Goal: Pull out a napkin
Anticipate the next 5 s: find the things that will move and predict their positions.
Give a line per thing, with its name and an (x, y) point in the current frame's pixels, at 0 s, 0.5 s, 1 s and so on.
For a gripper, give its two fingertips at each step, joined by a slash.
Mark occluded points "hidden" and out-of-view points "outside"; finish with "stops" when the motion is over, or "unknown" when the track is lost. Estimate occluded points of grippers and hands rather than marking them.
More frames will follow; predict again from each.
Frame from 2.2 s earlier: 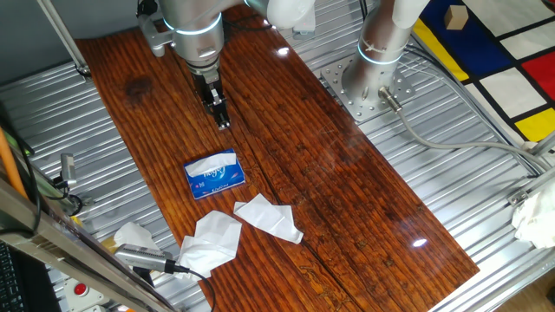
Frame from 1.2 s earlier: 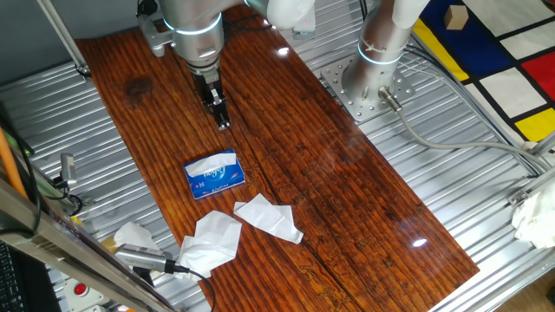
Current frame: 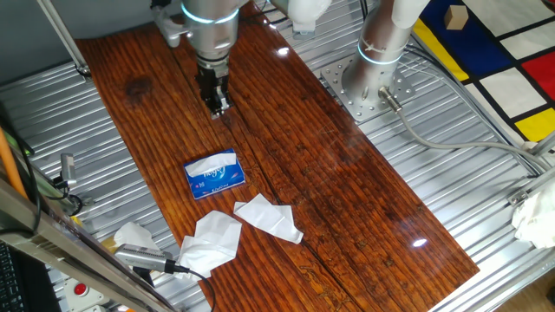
gripper: (215, 117)/(213, 113) (214, 115)/(214, 115) (205, 120)/(205, 120) (197, 126)/(197, 126) (195, 133)/(195, 133) (196, 142)/(196, 142) (197, 150)/(197, 150) (197, 154)/(197, 153) (199, 162)/(195, 153) (199, 173)/(191, 154) (202, 177)/(192, 155)

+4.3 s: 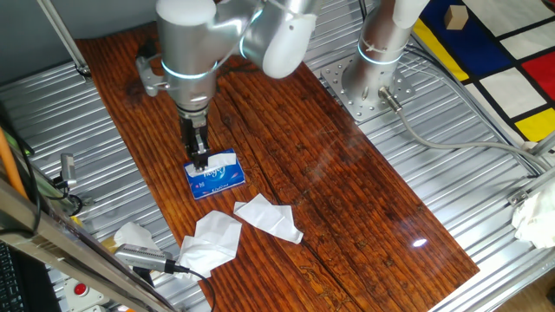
white paper napkin: (212, 163) (212, 163) (212, 163) (211, 163) (211, 163) (210, 162) (209, 162) (206, 160) (204, 158) (203, 153) (205, 150)
gripper: (198, 169)/(192, 156) (202, 176)/(192, 154) (203, 178)/(192, 156) (202, 177)/(193, 157) (200, 174)/(195, 163) (196, 167)/(196, 167) (193, 167)/(193, 167) (190, 161)/(190, 161) (191, 155)/(191, 155) (194, 151)/(194, 151) (197, 148)/(197, 148)

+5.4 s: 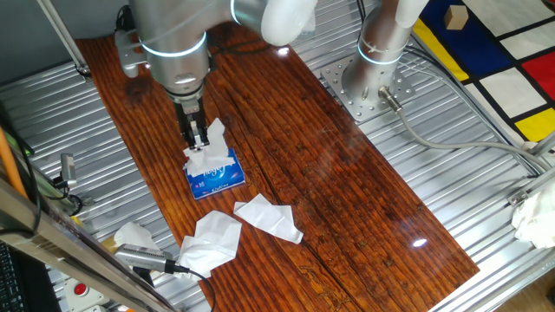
white paper napkin: (206, 150) (210, 154) (212, 159) (220, 172) (223, 179) (224, 180) (225, 179) stops
gripper: (197, 149)/(197, 149) (202, 157)/(202, 157) (204, 165)/(204, 165) (207, 174)/(207, 174) (211, 184)/(211, 184) (212, 186)/(212, 186) (213, 182)/(213, 182) (213, 181)/(213, 181) (213, 179)/(213, 179) stops

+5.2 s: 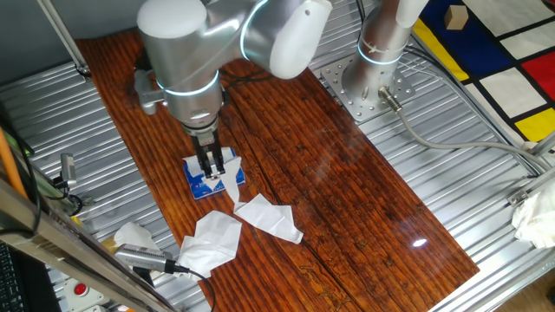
white paper napkin: (223, 176) (223, 176) (224, 175) (225, 175) (225, 173) (225, 170) (222, 164) (220, 172) (217, 190) (215, 201) (215, 205)
gripper: (214, 176)/(214, 176) (214, 176)/(214, 176) (214, 176)/(214, 176) (214, 176)/(214, 176) (215, 175)/(215, 175) (212, 169)/(212, 169) (205, 155)/(205, 155) (203, 173)/(203, 173) (207, 189)/(207, 189) (202, 200)/(202, 200) (202, 203)/(202, 203)

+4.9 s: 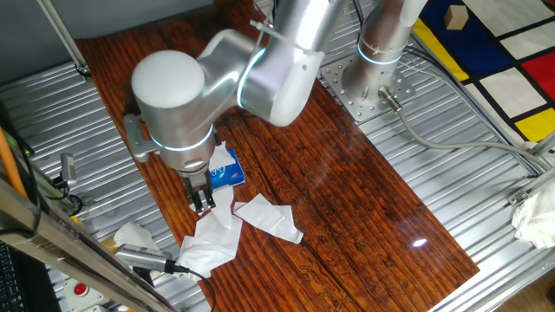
white paper napkin: (215, 205) (215, 207) (215, 211) (214, 215) (213, 218) (213, 219) (208, 221) stops
gripper: (203, 202)/(203, 202) (203, 207)/(203, 207) (205, 211)/(205, 211) (207, 214)/(207, 214) (208, 215)/(208, 215) (209, 218)/(207, 211) (210, 223)/(203, 202) (209, 218)/(192, 185) (198, 188)/(182, 164) (197, 172)/(190, 161) (199, 161)/(199, 161)

